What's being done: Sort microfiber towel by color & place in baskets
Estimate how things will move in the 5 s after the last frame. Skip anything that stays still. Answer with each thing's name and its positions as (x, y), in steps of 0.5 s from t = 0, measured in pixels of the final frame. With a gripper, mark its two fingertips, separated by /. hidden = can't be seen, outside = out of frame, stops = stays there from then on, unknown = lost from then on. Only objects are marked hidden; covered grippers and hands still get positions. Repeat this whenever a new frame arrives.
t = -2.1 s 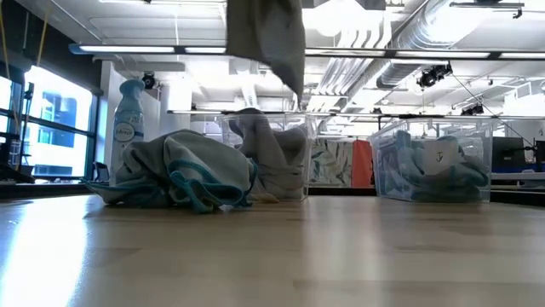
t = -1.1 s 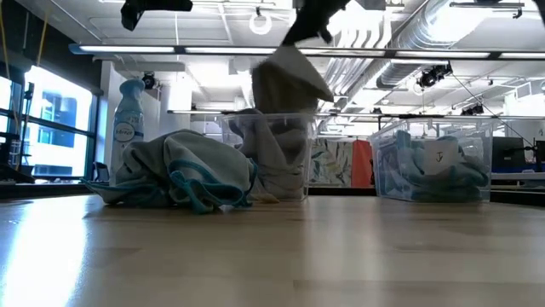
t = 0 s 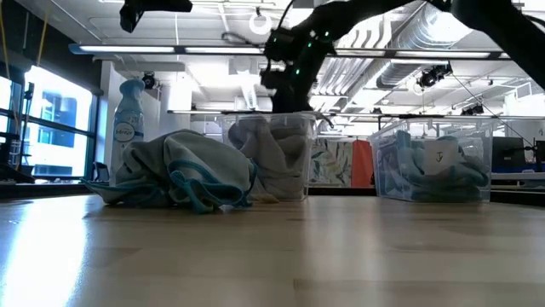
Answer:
blue microfiber towel: (179, 172) (179, 172) (179, 172) (179, 172) (181, 163) (220, 110) (304, 61) (375, 89) (339, 68) (390, 83) (395, 85)
robot's left gripper: (191, 8)/(191, 8) (183, 25)/(183, 25) (186, 47)/(187, 42) (182, 113)/(177, 111) (175, 139)/(174, 139) (235, 3)/(235, 3) outside outside outside outside outside
robot's right gripper: (273, 134)/(278, 136) (296, 77)/(301, 82) (319, 20)/(320, 21) outside (400, 8)/(400, 8) (433, 40)/(433, 40) (411, 36)/(411, 36) outside/(394, 0) outside/(365, 6) (356, 0)/(357, 8) (362, 10)/(362, 11)

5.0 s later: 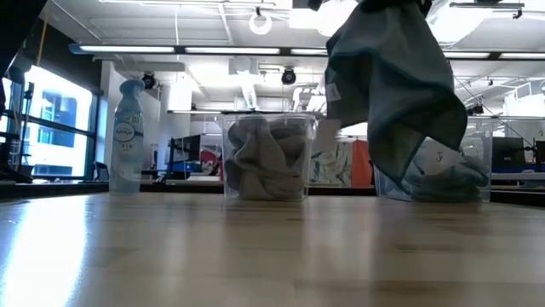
blue microfiber towel: (395, 85) (400, 76) (388, 56) (411, 65) (419, 88) (427, 112) (431, 127) (429, 141) stops
robot's left gripper: outside outside (271, 16)/(271, 16) (214, 29)/(214, 29) (195, 45)/(195, 45) (194, 47)/(194, 47) (194, 46)/(194, 46) (194, 46)/(194, 46) (194, 46)/(194, 46) (194, 47)/(194, 47) (201, 37)/(201, 37)
robot's right gripper: (362, 10)/(362, 11) (375, 11)/(376, 11) outside (398, 13)/(398, 13) (415, 50)/(415, 50) (409, 81)/(409, 81) (410, 101)/(410, 101) (415, 141)/(415, 141) (404, 143)/(410, 142) (404, 111)/(417, 111) (367, 71)/(367, 71)

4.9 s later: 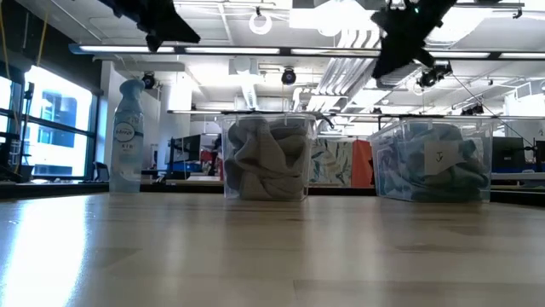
robot's left gripper: (198, 42)/(198, 42) (201, 31)/(201, 31) (199, 46)/(199, 46) (160, 73)/(160, 73) (139, 53)/(139, 53) (131, 55)/(131, 55) (134, 72)/(134, 72) stops
robot's right gripper: (376, 79)/(379, 81) (370, 61)/(370, 62) (353, 78)/(353, 78) (368, 114)/(368, 114) (369, 115)/(369, 115) (368, 115)/(368, 115) (367, 112)/(367, 112) (363, 98)/(363, 98) (403, 92)/(403, 92) (437, 59)/(437, 59) (441, 60)/(441, 60)

